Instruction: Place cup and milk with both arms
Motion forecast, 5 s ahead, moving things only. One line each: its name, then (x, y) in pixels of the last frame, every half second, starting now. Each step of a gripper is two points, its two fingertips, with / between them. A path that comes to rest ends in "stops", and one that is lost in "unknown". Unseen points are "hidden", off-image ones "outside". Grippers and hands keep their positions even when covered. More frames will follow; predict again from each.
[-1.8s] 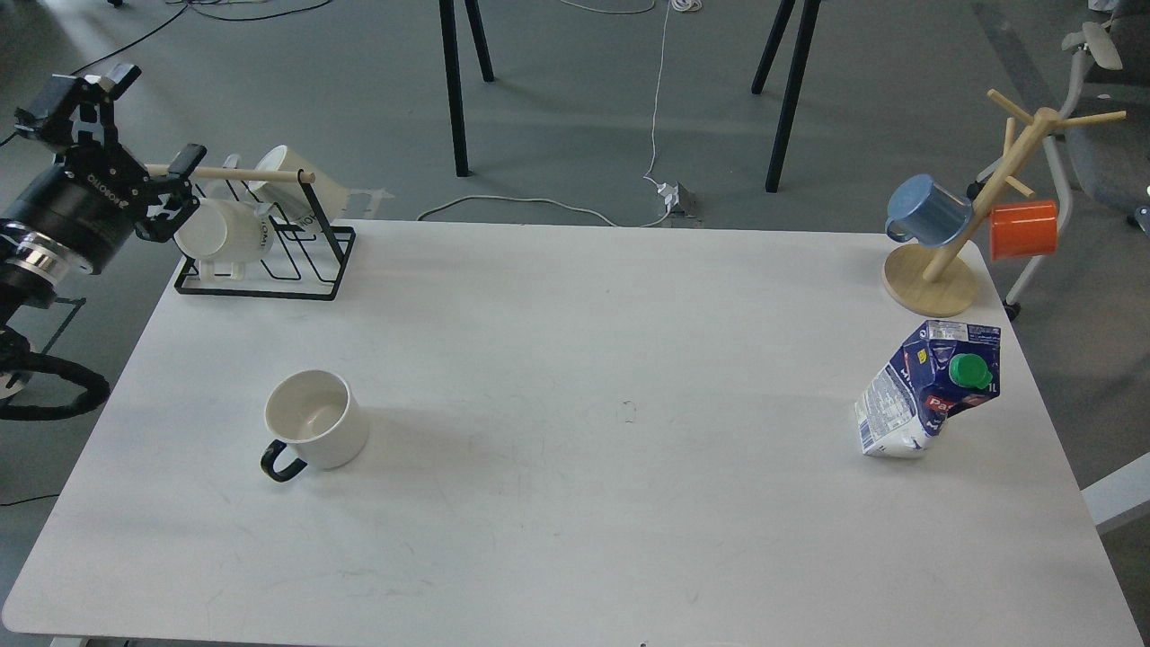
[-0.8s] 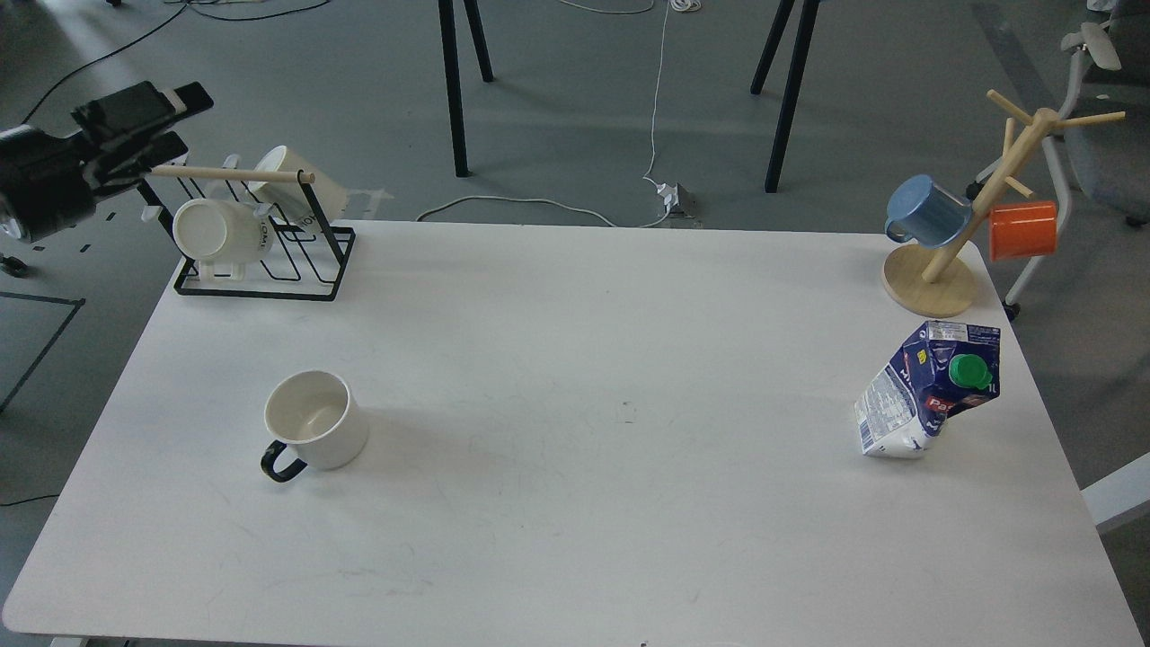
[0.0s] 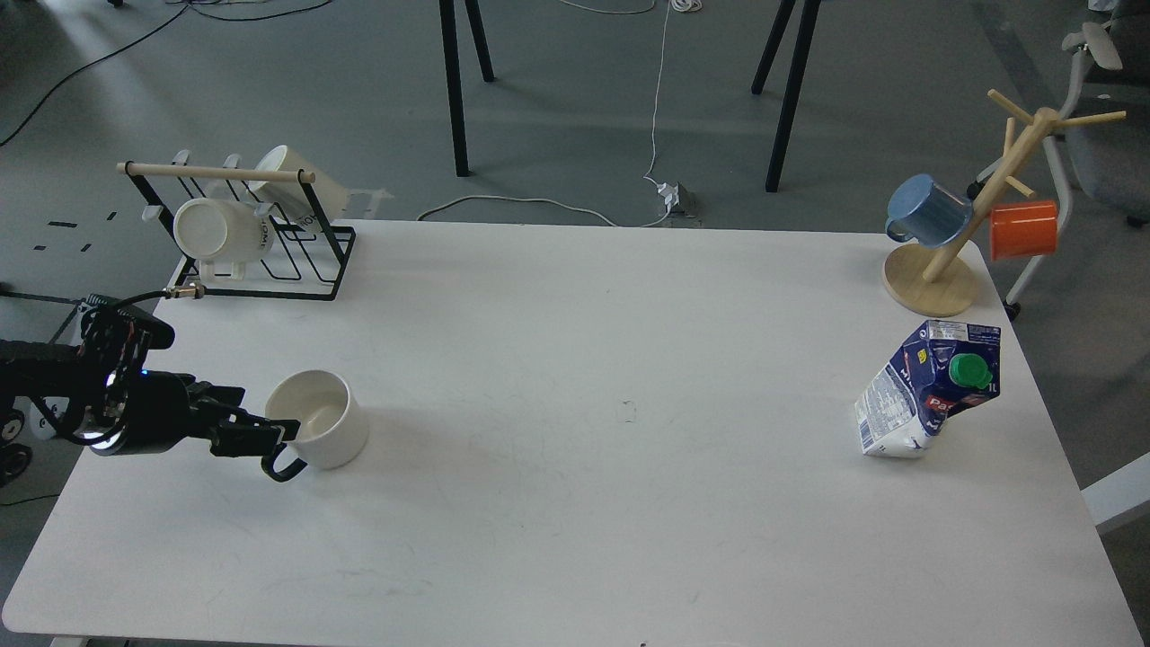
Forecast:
white mug with black handle: (316, 422) (316, 422) (319, 423) (335, 426) (351, 408) (389, 372) (513, 402) (590, 442) (606, 464) (613, 473) (613, 473)
robot's left gripper: (286, 424)/(233, 394) (292, 409)/(237, 385) (320, 409)/(269, 393) (306, 403)/(305, 403) (319, 378)/(319, 378) (351, 336)/(351, 336) (468, 346)/(468, 346) (581, 405)/(580, 405) (604, 435)/(593, 425) (618, 386)/(579, 373) (318, 72)/(369, 141)

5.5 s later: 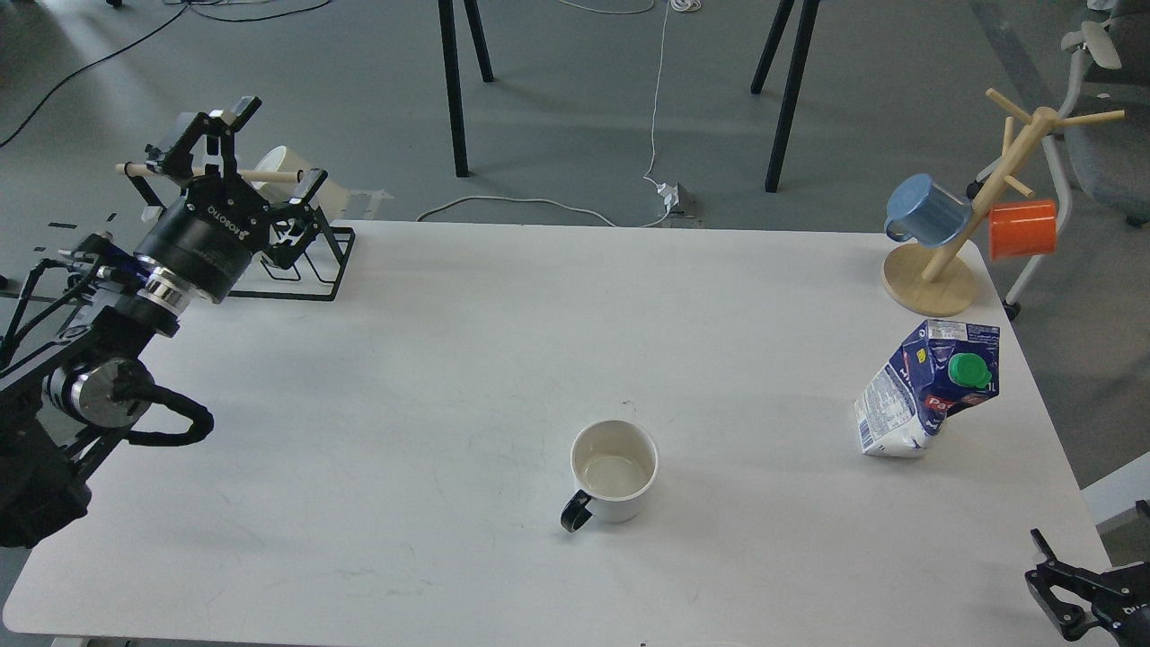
blue and white milk carton: (925, 386) (925, 386) (925, 386) (925, 386) (922, 385) (916, 381) (833, 387) (748, 402) (738, 420) (733, 431) (728, 442)
robot's left gripper: (268, 118)/(327, 183) (286, 157)/(339, 221) (274, 178)/(325, 240) (268, 189)/(318, 250) (269, 199)/(318, 259) (263, 210)/(311, 269) (262, 213)/(310, 271) (254, 221)/(301, 279) stops
robot's right gripper: (1119, 501)/(1025, 527) (984, 446)/(903, 475) (988, 414)/(907, 444) (971, 409)/(892, 436) (942, 392)/(867, 414) (924, 394)/(901, 400) (820, 379)/(800, 387) (751, 413)/(731, 422) (744, 429)/(723, 440) (732, 443)/(711, 453) (736, 449)/(708, 464)

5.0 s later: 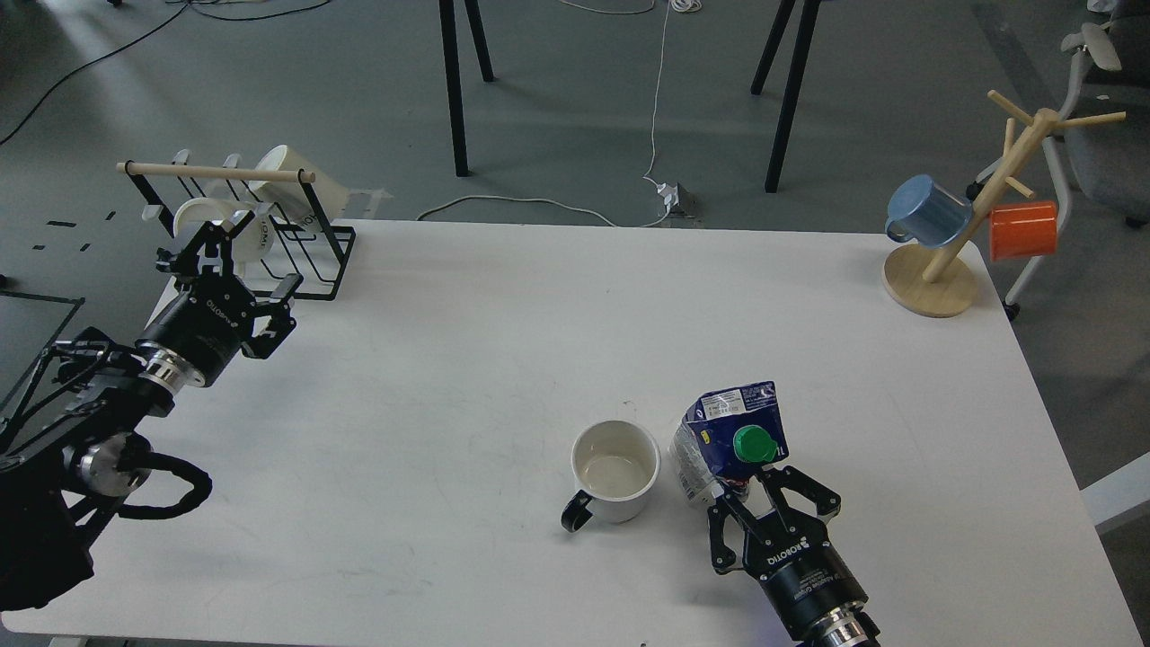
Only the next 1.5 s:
robot's right gripper: (736, 449)/(708, 464) (764, 449)/(692, 487) (763, 474)/(690, 515) (1029, 454)/(942, 493)

